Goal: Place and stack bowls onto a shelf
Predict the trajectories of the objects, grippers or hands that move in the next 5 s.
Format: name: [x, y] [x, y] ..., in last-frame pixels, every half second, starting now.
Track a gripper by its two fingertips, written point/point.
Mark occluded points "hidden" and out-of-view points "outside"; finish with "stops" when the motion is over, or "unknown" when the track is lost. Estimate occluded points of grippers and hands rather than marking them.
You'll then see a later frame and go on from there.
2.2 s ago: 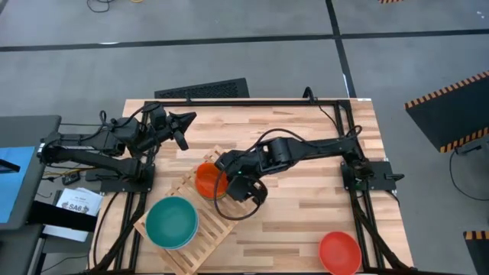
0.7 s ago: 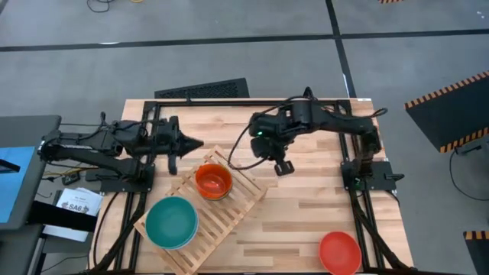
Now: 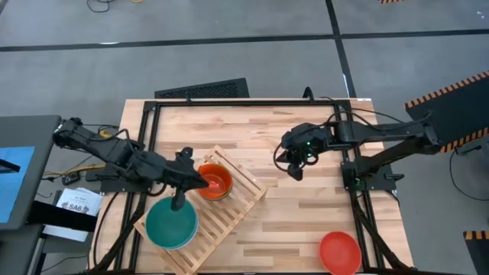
red bowl: [340, 254] [340, 254] [340, 254] [340, 254] [339, 253] [331, 248] [308, 236] [253, 222] [192, 229] [175, 226] [171, 223]
orange bowl: [213, 180] [214, 181] [214, 181] [214, 181] [214, 181] [214, 181] [214, 181] [214, 181] [213, 180] [209, 174] [206, 171]
small clear bowl: [215, 186] [215, 183] [215, 183] [215, 183] [215, 183] [215, 183] [215, 183] [215, 183] [215, 182] [210, 177] [207, 174]
robot's left gripper: [209, 184]/[209, 184] [206, 184]/[206, 184] [194, 168]/[194, 168] [188, 155]/[188, 155] [190, 159]/[190, 159] [191, 153]/[191, 153] [190, 139]/[190, 139] [190, 138]/[190, 138] [188, 148]/[188, 148] [175, 143]/[175, 143] [182, 145]/[182, 145]
robot's right gripper: [276, 160]/[276, 160] [271, 162]/[271, 162] [284, 172]/[284, 171] [317, 224]/[318, 223] [338, 240]/[343, 231] [337, 235]/[341, 226] [316, 222]/[316, 222] [262, 206]/[262, 206] [199, 213]/[199, 213] [186, 209]/[188, 207] [186, 207]/[188, 203]

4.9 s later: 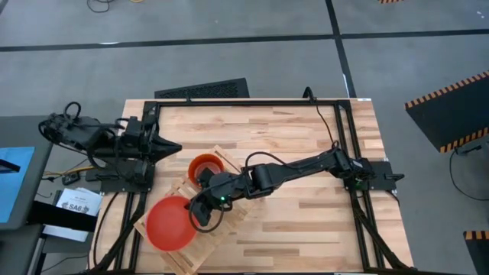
robot's left gripper: [182, 147]/[182, 147] [182, 143]/[182, 143] [177, 137]/[177, 137] [194, 194]/[194, 194] [198, 235]/[198, 235] [196, 230]/[196, 230] [178, 208]/[178, 208] [179, 159]/[179, 159] [186, 155]/[186, 155] [192, 154]/[192, 154] [193, 164]/[193, 164]
robot's right gripper: [185, 207]/[188, 203] [187, 209]/[191, 201] [222, 199]/[225, 189] [285, 183]/[285, 182] [292, 188]/[292, 188] [290, 190]/[290, 189] [285, 192]/[285, 191] [271, 183]/[272, 183] stops

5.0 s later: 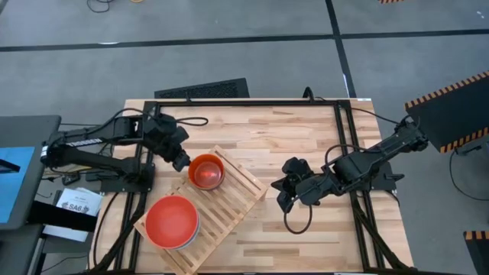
orange bowl: [206, 171] [216, 177] [227, 180] stops
small clear bowl: [207, 174] [218, 180] [228, 183] stops
robot's left gripper: [193, 164]/[193, 164] [200, 173]/[200, 173] [204, 166]/[204, 166] [196, 160]/[196, 160] [178, 164]/[178, 164] [182, 173]/[182, 173] [190, 178]/[190, 178] [190, 179]/[190, 179] [190, 178]/[190, 178] [190, 178]/[190, 178] [192, 169]/[192, 169]
robot's right gripper: [272, 185]/[272, 185] [272, 184]/[272, 183] [272, 183]/[272, 183] [270, 180]/[270, 180] [267, 178]/[267, 177] [271, 181]/[271, 181] [285, 173]/[285, 173] [297, 163]/[297, 163] [304, 166]/[304, 166] stops

